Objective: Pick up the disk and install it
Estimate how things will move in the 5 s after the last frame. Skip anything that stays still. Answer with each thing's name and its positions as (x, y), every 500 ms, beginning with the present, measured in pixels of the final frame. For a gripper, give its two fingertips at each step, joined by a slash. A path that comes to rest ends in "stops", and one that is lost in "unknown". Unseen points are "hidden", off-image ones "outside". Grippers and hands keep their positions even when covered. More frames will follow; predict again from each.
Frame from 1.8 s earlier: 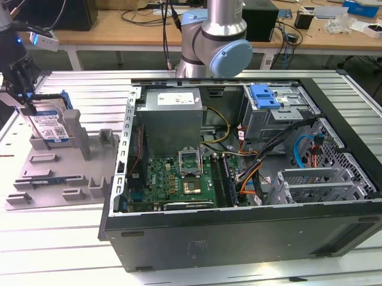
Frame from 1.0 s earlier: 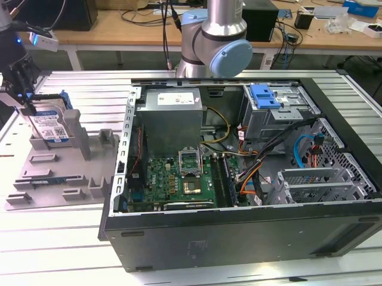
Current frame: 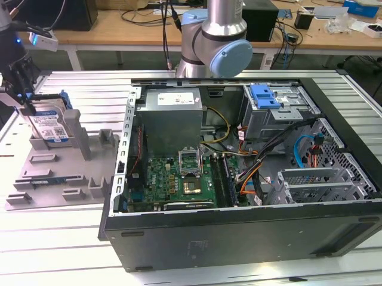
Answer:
hard disk in blue caddy: (50, 122) (49, 120) (48, 118) (46, 114) (43, 109) (41, 104) (38, 99) (36, 93) (33, 88) (30, 82) (26, 74)
gripper: (34, 105)/(30, 113) (33, 104)/(29, 111) (32, 101)/(27, 108) (29, 97)/(25, 104) (27, 91)/(22, 99) (23, 85)/(19, 93) (20, 80)/(15, 87) (16, 72)/(11, 79) (13, 66)/(7, 73) (10, 60)/(4, 67) (5, 51)/outside

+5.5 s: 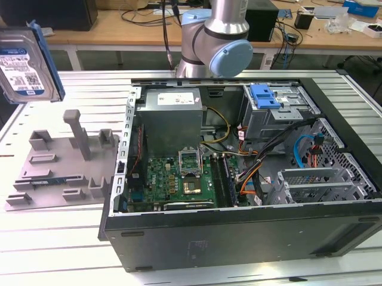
hard disk in blue caddy: (22, 66) (16, 55) (12, 47) (11, 44) (9, 40) (7, 36) (13, 36) (18, 37) (29, 39) (41, 41) (53, 43)
gripper: outside outside outside outside outside outside outside outside (5, 11)/outside (18, 13)/(11, 19) (31, 15)/(25, 21)

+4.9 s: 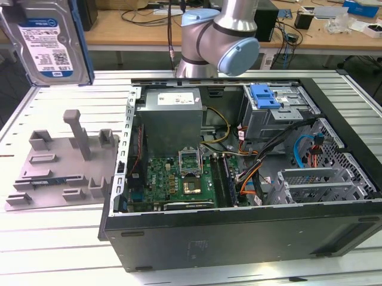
hard disk in blue caddy: (50, 42) (64, 44) (78, 47) (92, 49) (103, 51) (115, 53) (128, 56) (139, 58) (148, 61) (154, 65) (163, 69)
gripper: (29, 14)/(23, 20) (43, 16)/(37, 23) (62, 20)/(58, 26) (74, 22)/(71, 29) (89, 25)/(86, 32) (99, 27)/(97, 34) (111, 29)/(109, 36) (126, 32)/(125, 39) (133, 35)/(133, 43) (138, 38)/(137, 47) (149, 44)/(149, 53)

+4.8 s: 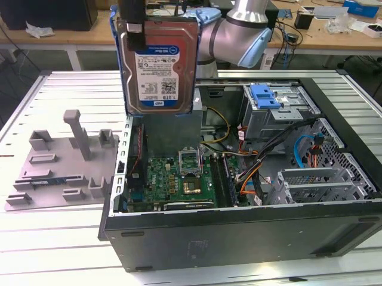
hard disk in blue caddy: (158, 67) (171, 73) (183, 79) (196, 85) (208, 91) (225, 97) (240, 101) (251, 104) (263, 107) (274, 110) (276, 111)
gripper: (144, 42)/(144, 50) (155, 47)/(156, 56) (165, 52)/(166, 62) (177, 57)/(179, 68) (191, 62)/(194, 73) (209, 68)/(213, 80) (226, 74)/(231, 86) (243, 78)/(250, 91) (256, 81)/(264, 94) stops

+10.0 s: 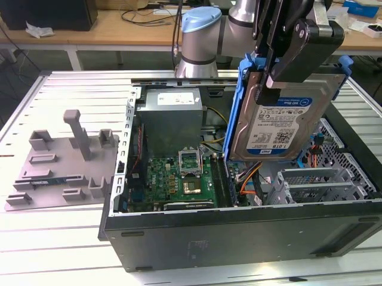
hard disk in blue caddy: (281, 114) (280, 115) (280, 115) (280, 115) (287, 115) (295, 115) (303, 115) (318, 115) (335, 116) (342, 117) (347, 118)
gripper: (259, 86)/(265, 100) (259, 86)/(264, 100) (259, 86)/(264, 100) (259, 86)/(265, 100) (266, 86)/(272, 100) (275, 86)/(282, 100) (283, 87)/(291, 100) (301, 87)/(310, 101) (319, 88)/(328, 102) (325, 89)/(335, 103) (330, 90)/(341, 104)

